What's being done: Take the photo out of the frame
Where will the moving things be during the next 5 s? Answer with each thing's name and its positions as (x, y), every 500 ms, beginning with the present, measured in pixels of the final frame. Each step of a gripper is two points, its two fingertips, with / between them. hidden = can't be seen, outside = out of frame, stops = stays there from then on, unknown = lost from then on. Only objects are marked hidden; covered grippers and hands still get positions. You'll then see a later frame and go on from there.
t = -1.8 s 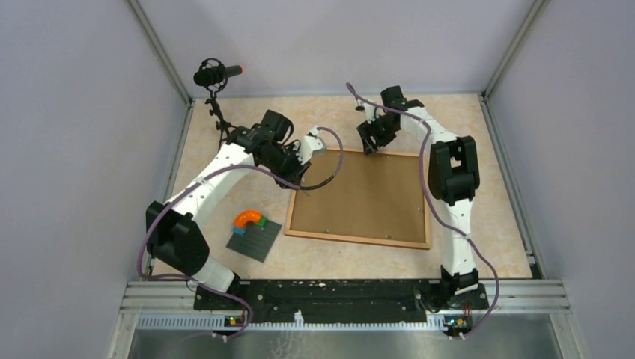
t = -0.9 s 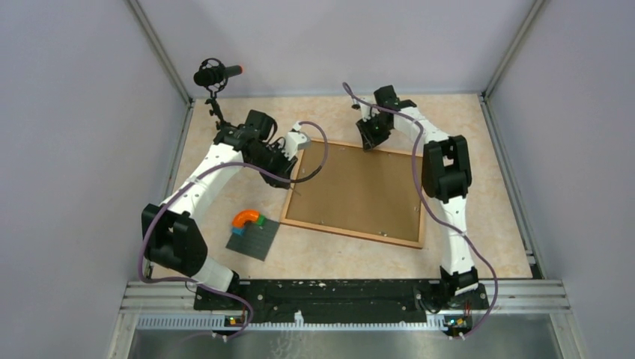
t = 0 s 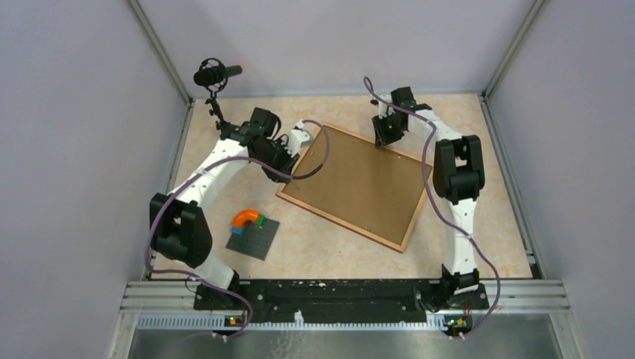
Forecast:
wooden picture frame: (359, 182) (352, 187) (349, 188) stops
small screwdriver: (290, 181) (297, 156) (299, 152) (301, 150) (303, 149) (306, 154) (293, 182) (291, 194) stops
robot's left gripper: (287, 179)/(289, 181) (293, 151)/(296, 154) (294, 147)/(296, 149) (296, 148)/(299, 150) (300, 147)/(302, 149) (312, 151)/(314, 153) (288, 183)/(289, 186) (292, 194)/(293, 197) (290, 191)/(291, 194) stops

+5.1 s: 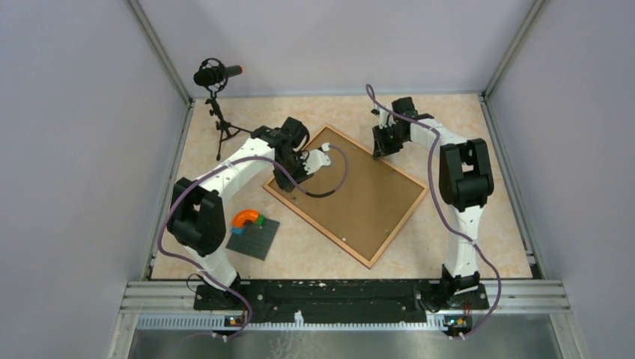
small screwdriver: (291, 191) (295, 192) (308, 193) (326, 211) (334, 224) (337, 229) (338, 228) (341, 219) (341, 219) (339, 221) (335, 215)
robot's left gripper: (289, 188)/(290, 192) (294, 189)/(295, 192) (308, 191)/(309, 194) (330, 211)/(330, 215) (336, 223)/(335, 226) (337, 226)/(336, 230) (338, 226)/(337, 229) (346, 214)/(345, 217) (347, 219)/(346, 222) (341, 219)/(341, 222) (339, 215)/(339, 218)

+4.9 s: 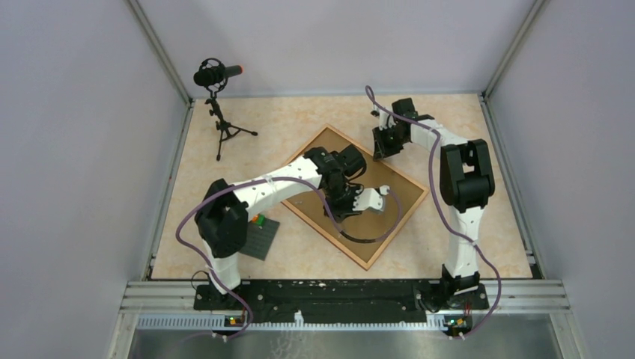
wooden picture frame: (345, 191) (346, 193) (346, 193) (351, 190) (371, 184) (348, 189) stops
small screwdriver: (338, 220) (314, 176) (311, 179) (311, 179) (312, 177) (312, 193) (310, 223) stops
robot's left gripper: (340, 218)/(340, 221) (314, 172)/(315, 175) (307, 175)/(308, 178) (307, 174)/(308, 177) (308, 173)/(310, 176) (311, 188)/(311, 191) (310, 221)/(310, 224) stops
robot's right gripper: (374, 159)/(377, 158) (369, 144)/(376, 139) (359, 152)/(363, 149) (374, 148)/(374, 148) (416, 163)/(417, 163) (394, 179)/(400, 183) (393, 159)/(405, 163) (390, 156)/(402, 159) (392, 159)/(402, 161) (395, 160)/(402, 162) (399, 161)/(401, 162)

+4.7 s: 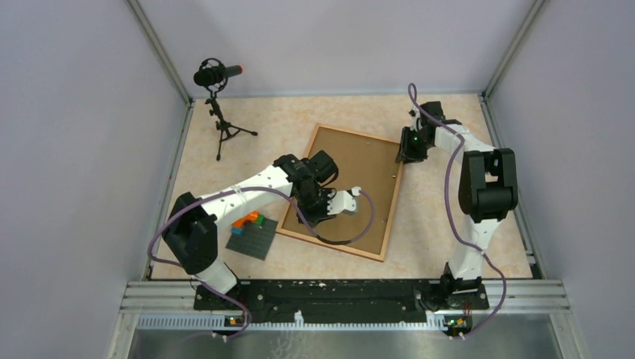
small screwdriver: (312, 224) (309, 224) (307, 224) (303, 221) (306, 220) (307, 216) (308, 213) (305, 215) (308, 217) (314, 211) (332, 206)
robot's left gripper: (313, 223)/(313, 227) (312, 223)/(311, 226) (305, 220)/(305, 224) (303, 220)/(302, 224) (307, 220)/(307, 223) (307, 213)/(307, 217) (310, 210)/(310, 214) (307, 214)/(306, 218) (309, 216)/(308, 220) (313, 212)/(313, 216) (331, 201)/(331, 204)

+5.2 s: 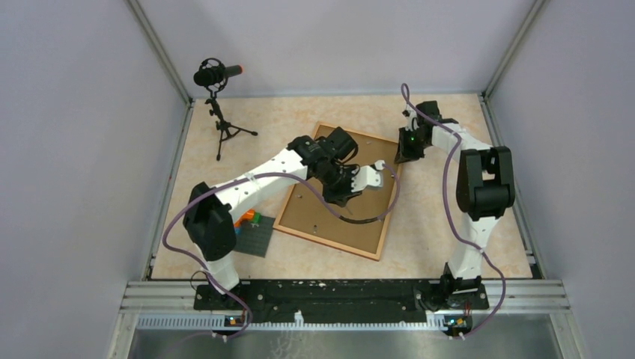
small screwdriver: (344, 205) (367, 208) (372, 212) (373, 211) (373, 211) (370, 211) (367, 204) (368, 191) (374, 185) (383, 181) (384, 181)
robot's left gripper: (345, 203)/(344, 206) (370, 205)/(369, 209) (374, 210)/(374, 213) (376, 208)/(376, 212) (375, 207)/(375, 211) (373, 206)/(373, 210) (367, 204)/(368, 208) (362, 184)/(363, 188) (389, 167)/(391, 171) stops

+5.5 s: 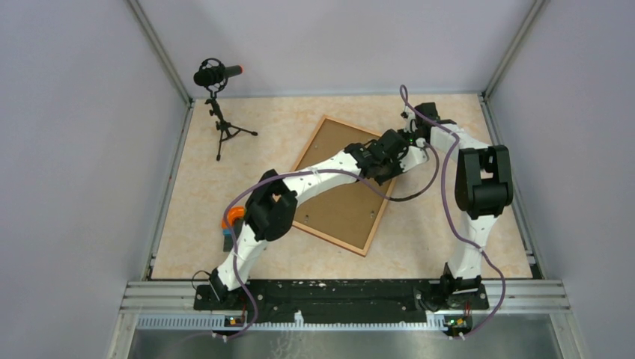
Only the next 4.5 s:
small screwdriver: (383, 183) (374, 188) (364, 193) (363, 203) (361, 206) (361, 207) (358, 205) (364, 206) (365, 209) (364, 211)
robot's left gripper: (385, 173)/(386, 176) (380, 169)/(382, 172) (372, 186)/(373, 189) (368, 198)/(368, 202) (365, 202)/(366, 206) (363, 200)/(364, 204) (362, 200)/(363, 204) (370, 201)/(371, 205) (370, 204)/(370, 208) (367, 205)/(367, 209)

